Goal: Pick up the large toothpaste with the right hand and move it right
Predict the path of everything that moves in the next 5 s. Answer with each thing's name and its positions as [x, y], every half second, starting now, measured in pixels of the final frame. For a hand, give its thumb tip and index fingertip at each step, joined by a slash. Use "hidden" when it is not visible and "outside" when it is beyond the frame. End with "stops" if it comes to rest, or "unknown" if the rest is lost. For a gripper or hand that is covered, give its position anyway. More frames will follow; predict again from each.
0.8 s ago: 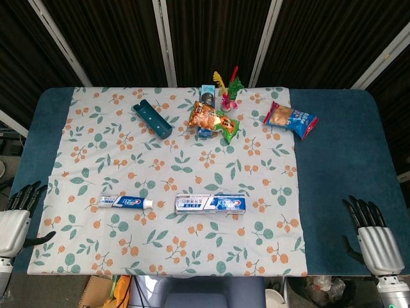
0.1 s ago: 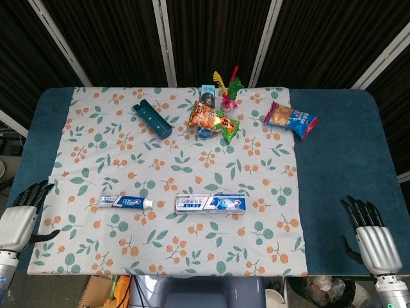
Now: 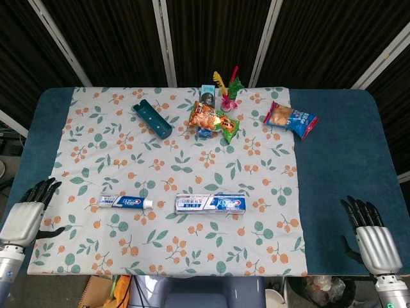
large white and blue toothpaste box: [210, 204] [210, 204] [210, 204] [210, 204] [210, 204] [210, 204] [212, 204] [224, 198] [237, 189] [243, 187] [249, 185]
small blue and white toothpaste tube: [126, 202] [126, 202] [126, 202] [126, 202] [126, 202] [126, 202] [126, 202] [126, 202] [126, 202] [126, 202] [127, 193]
left robot hand: [65, 228]/[61, 182] [95, 215]/[99, 178] [98, 210]/[98, 169] [92, 206]/[88, 164] [86, 203]/[79, 160] [85, 203]/[78, 160] [86, 204]/[78, 161] [89, 204]/[86, 170] [103, 209]/[106, 185] [114, 210]/[117, 192] [118, 199]/[119, 186]
right robot hand: [342, 236]/[340, 200] [343, 235]/[342, 200] [304, 232]/[299, 196] [257, 224]/[248, 191] [216, 218]/[206, 187] [207, 218]/[197, 190] [203, 215]/[196, 193] [213, 204]/[209, 185] [225, 194]/[222, 176] [230, 193]/[227, 174] [235, 191]/[232, 171]

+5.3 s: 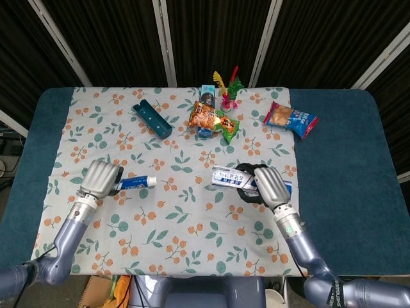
large white and blue toothpaste box: [252, 183] [254, 181] [255, 181] [256, 182] [257, 182] [261, 179] [270, 176] [279, 176] [285, 181] [284, 199] [268, 218]
small blue and white toothpaste tube: [128, 184] [147, 157] [165, 154] [177, 157] [195, 159] [224, 160] [245, 158] hidden hidden hidden hidden
left robot hand: [118, 191]/[119, 178] [133, 160]/[139, 146] [150, 154]/[159, 139] [162, 156]/[171, 142] [180, 156]/[189, 143] [208, 157]/[217, 142] [237, 154]/[251, 136] [245, 150]/[267, 127] [199, 157]/[217, 131] [111, 189]/[118, 159] [76, 213]/[78, 179]
right robot hand: [238, 189]/[235, 169] [239, 187]/[238, 166] [240, 186]/[240, 165] [241, 186]/[241, 165] [242, 187]/[242, 165] [248, 182]/[251, 160] [261, 175]/[270, 153] [276, 174]/[289, 153] [282, 183]/[294, 162] [277, 203]/[282, 183] [257, 223]/[258, 196]

